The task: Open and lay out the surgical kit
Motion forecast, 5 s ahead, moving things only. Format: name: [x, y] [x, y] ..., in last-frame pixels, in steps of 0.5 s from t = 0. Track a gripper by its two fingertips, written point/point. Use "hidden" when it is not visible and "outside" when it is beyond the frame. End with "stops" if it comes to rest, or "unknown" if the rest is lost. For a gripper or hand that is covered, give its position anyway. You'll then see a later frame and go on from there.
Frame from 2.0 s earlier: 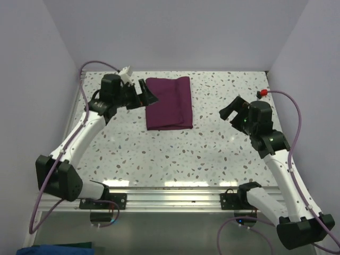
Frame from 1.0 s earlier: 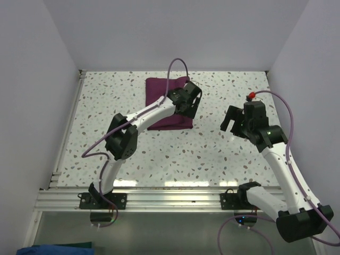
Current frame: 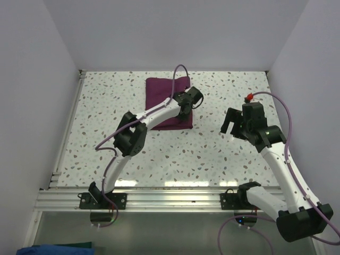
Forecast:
purple surgical wrap cloth: [169, 104] [158, 99] [148, 105] [148, 105] [148, 105] [156, 104] [163, 107] stops
robot's left gripper: [180, 118]/[180, 118] [115, 94]/[117, 93] [99, 126]/[117, 120] [101, 128]/[119, 122] [102, 130]/[120, 125] [105, 129]/[122, 123] [106, 129]/[123, 124] [105, 133]/[122, 128] [102, 138]/[120, 132] [103, 140]/[121, 135] [104, 140]/[122, 136]
robot's right gripper: [222, 128]/[241, 133] [192, 103]/[210, 104] [152, 114]/[168, 111] [151, 123]/[164, 120] [160, 121]/[160, 121] [207, 103]/[207, 103] [223, 123]/[240, 125] [212, 95]/[229, 97] [204, 89]/[219, 92] [202, 91]/[215, 95] [207, 92]/[211, 94]

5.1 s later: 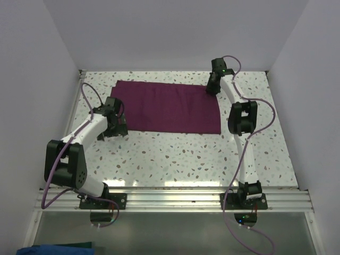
robot's left gripper: [105, 139]/[122, 136] [105, 139]/[122, 135] [104, 138]/[121, 134] [103, 141]/[120, 136] [103, 142]/[120, 138] [103, 142]/[120, 138] [102, 139]/[119, 134] [98, 127]/[117, 121] [100, 110]/[118, 104] [105, 112]/[123, 105] [102, 125]/[120, 117]
robot's right gripper: [208, 93]/[210, 94] [210, 89]/[215, 90] [209, 88]/[219, 90] [210, 91]/[218, 93] [211, 93]/[215, 94] [214, 94]/[214, 94] [213, 92]/[213, 92] [207, 92]/[207, 92] [199, 129]/[199, 129] [210, 161]/[226, 161] [190, 137]/[204, 135]

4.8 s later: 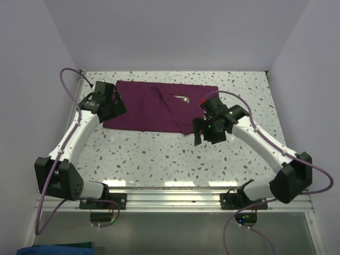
purple surgical wrap cloth: [164, 108] [164, 108] [164, 108] [164, 108] [164, 108] [164, 108] [164, 108] [162, 122] [162, 139] [162, 143] [162, 143]
robot's left gripper: [105, 119]/[122, 112] [99, 133]/[117, 127] [98, 136]/[116, 130] [97, 137]/[116, 131] [97, 137]/[116, 131] [97, 137]/[116, 131] [98, 138]/[116, 133] [103, 121]/[121, 115] [107, 106]/[124, 99] [105, 108]/[123, 102] [104, 119]/[122, 113]
robot's right gripper: [196, 144]/[211, 143] [185, 135]/[197, 132] [178, 130]/[189, 127] [181, 136]/[190, 133] [184, 134]/[190, 132] [189, 132]/[189, 132] [192, 124]/[192, 124] [201, 163]/[201, 163] [212, 193]/[230, 188] [196, 155]/[216, 154] [205, 106]/[221, 112]

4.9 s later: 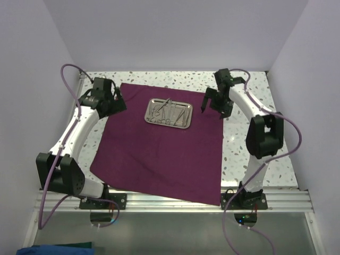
robot's left gripper: [105, 115]/[123, 108] [102, 121]/[120, 115] [101, 127]/[120, 122] [100, 128]/[118, 123] [101, 124]/[120, 119] [105, 93]/[122, 87] [159, 88]/[164, 87] [168, 97]/[173, 96] [163, 97]/[168, 97] [162, 101]/[167, 101] [163, 103]/[168, 103]
robot's right gripper: [203, 112]/[220, 118] [214, 102]/[229, 106] [216, 106]/[222, 108] [216, 102]/[216, 102] [207, 90]/[221, 96] [214, 88]/[231, 94] [213, 122]/[231, 126] [224, 131]/[244, 136] [223, 133]/[243, 138] stops

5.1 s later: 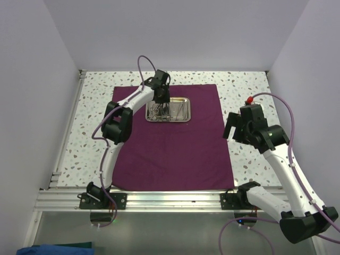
robot's left gripper: [163, 103]/[168, 102] [168, 101]/[170, 101] [169, 101]/[169, 101] [167, 100]/[170, 100] [167, 100]/[169, 100] [165, 98]/[167, 97] [165, 97]/[168, 97] [167, 95]/[171, 94] [165, 99]/[172, 98] [166, 99]/[172, 98] [170, 99]/[170, 99]

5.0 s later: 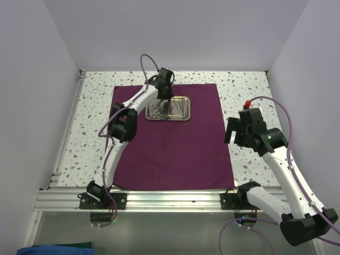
slim steel scalpel handle: [169, 106] [168, 105] [152, 118] [142, 152] [140, 154] [140, 154] [140, 154] [140, 153] [139, 149] [138, 144] [137, 142]
robot's left gripper: [170, 99]/[170, 99] [170, 94]/[170, 94] [155, 104]/[155, 104] [140, 140]/[144, 140] [141, 114]/[155, 113] [118, 111]/[130, 108] [107, 112]/[117, 108] [110, 110]/[116, 108] [118, 105]/[118, 105] [120, 95]/[120, 95] [104, 106]/[118, 100]
robot's right gripper: [228, 138]/[248, 142] [228, 137]/[248, 140] [224, 136]/[244, 139] [218, 134]/[238, 136] [220, 134]/[240, 136] [215, 124]/[235, 126] [216, 105]/[233, 111] [213, 104]/[228, 110] [215, 105]/[215, 105] [215, 90]/[215, 90] [212, 101]/[224, 108]

